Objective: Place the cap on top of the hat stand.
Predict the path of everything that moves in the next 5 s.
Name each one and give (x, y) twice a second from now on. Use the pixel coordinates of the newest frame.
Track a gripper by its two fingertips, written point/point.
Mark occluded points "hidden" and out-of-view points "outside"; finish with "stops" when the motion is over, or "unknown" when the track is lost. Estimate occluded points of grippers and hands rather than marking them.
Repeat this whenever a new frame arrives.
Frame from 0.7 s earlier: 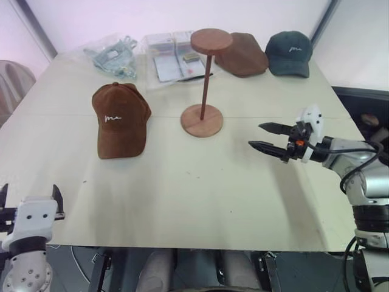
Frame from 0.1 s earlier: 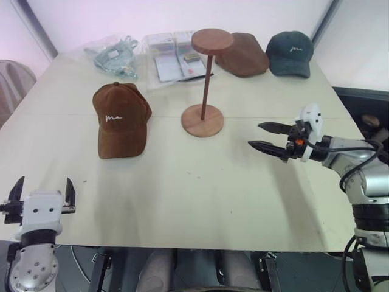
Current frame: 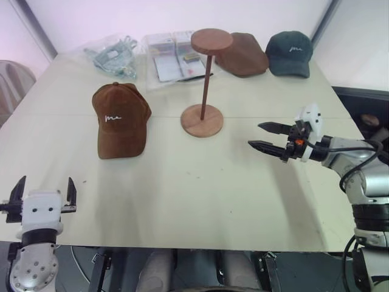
brown baseball cap: (122, 120) (122, 120) (120, 121) (122, 121) (130, 120) (132, 120) (132, 115) (136, 66) (165, 8) (212, 27) (230, 49)
left gripper: (26, 176)/(69, 177) (38, 173)/(75, 182) (61, 156)/(88, 172) (80, 143)/(100, 161) (93, 138)/(112, 156) (102, 138)/(111, 147) (108, 136)/(110, 139) (107, 93)/(109, 98) (127, 41)/(130, 47) (172, 63)/(174, 68) (191, 87)/(192, 92)
right gripper: (247, 142)/(258, 125) (246, 141)/(256, 124) (242, 139)/(252, 122) (235, 142)/(244, 122) (233, 145)/(243, 124) (234, 143)/(245, 122) (233, 140)/(244, 120) (243, 135)/(255, 116) (265, 128)/(280, 110) (270, 129)/(286, 111) (270, 128)/(286, 110)

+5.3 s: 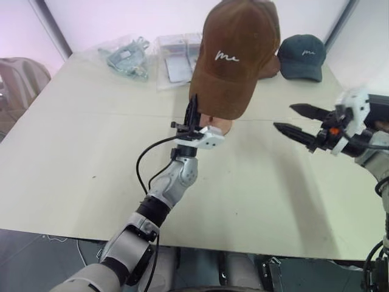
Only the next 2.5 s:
brown baseball cap: (236, 58) (225, 75) (217, 78) (215, 79) (203, 80) (204, 79)
left gripper: (196, 94)/(197, 99) (197, 106)/(197, 111) (191, 112)/(196, 120) (173, 128)/(188, 140) (115, 149)/(136, 156) (91, 141)/(117, 148)
right gripper: (273, 123)/(289, 106) (285, 119)/(303, 103) (283, 120)/(301, 103) (279, 123)/(296, 106) (272, 127)/(287, 112) (264, 131)/(278, 116)

